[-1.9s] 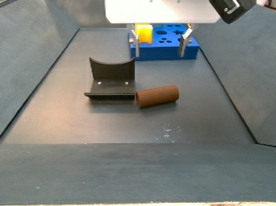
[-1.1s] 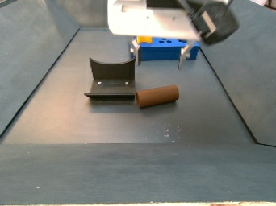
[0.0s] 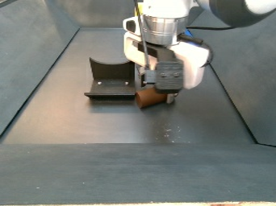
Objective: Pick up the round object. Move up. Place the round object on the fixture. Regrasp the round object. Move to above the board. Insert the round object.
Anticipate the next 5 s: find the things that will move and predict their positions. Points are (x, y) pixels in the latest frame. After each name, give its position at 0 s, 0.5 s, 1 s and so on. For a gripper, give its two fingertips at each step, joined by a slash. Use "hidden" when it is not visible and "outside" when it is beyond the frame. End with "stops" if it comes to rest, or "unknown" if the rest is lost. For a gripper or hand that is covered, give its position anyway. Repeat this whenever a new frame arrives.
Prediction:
brown cylinder: (156, 95) (156, 95) (156, 95) (157, 97) (159, 98) (160, 98) (159, 94) (160, 85) (163, 69) (164, 52) (168, 28)
gripper: (144, 87)/(168, 100) (147, 89)/(169, 105) (150, 93)/(171, 111) (154, 94)/(170, 112) (163, 98)/(171, 107) (166, 96)/(174, 105) (163, 94)/(171, 103) (164, 83)/(172, 92) (165, 70)/(174, 78) (168, 52)/(177, 60) (171, 32)/(182, 40)

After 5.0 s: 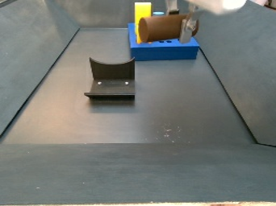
brown cylinder: (168, 28) (151, 24) (134, 23) (118, 22) (106, 20) (106, 19) (109, 19) (110, 20) (111, 35) (112, 61) (111, 71)
gripper: (171, 32)/(182, 40) (151, 27)/(163, 33) (132, 26)/(145, 31) (115, 26)/(130, 30) (101, 20)/(117, 24) (101, 19)/(118, 22) (101, 18)/(118, 20) (102, 18)/(119, 19) (104, 31)/(120, 31) (105, 57)/(119, 57) (104, 68)/(118, 68)

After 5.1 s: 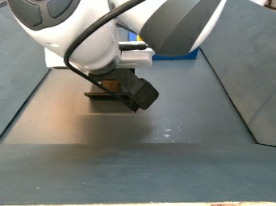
gripper: (104, 68)/(118, 68) (93, 58)/(125, 58) (89, 36)/(124, 35) (89, 6)/(125, 5) (90, 5)/(126, 3) (90, 7)/(126, 4) (91, 8)/(126, 4) stops

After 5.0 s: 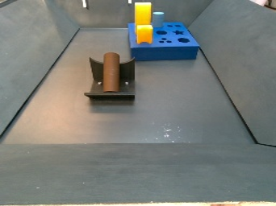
brown cylinder: (112, 72) (112, 72) (112, 72) (112, 72) (112, 72) (112, 72) (112, 72) (113, 72) (120, 62) (129, 43) (139, 21)
gripper: (90, 8)/(127, 5) (89, 6)/(128, 5) (90, 5)/(129, 4) (91, 10)/(129, 7) (96, 38)/(131, 35) (98, 58)/(130, 55) (98, 70)/(129, 68) (108, 73)/(122, 72) (114, 62)/(129, 61) (121, 39)/(139, 39) (128, 6)/(150, 7)

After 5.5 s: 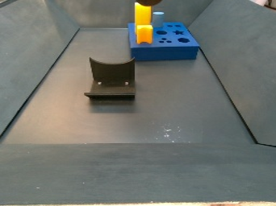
brown cylinder: (148, 0) hidden hidden hidden hidden hidden hidden (169, 1) (165, 6) (161, 13) (161, 18)
gripper: outside outside outside outside outside outside outside outside (160, 3)/(170, 5) (155, 12)/(165, 12) (158, 15)/(168, 15)

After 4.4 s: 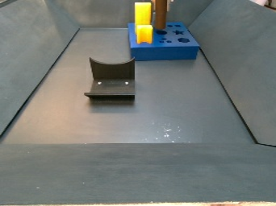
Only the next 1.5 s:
brown cylinder: (161, 12) (160, 18) (162, 18) (160, 27)
gripper: (156, 10)/(166, 11) (158, 14)/(167, 15) (158, 15)/(167, 16) (157, 24)/(165, 26)

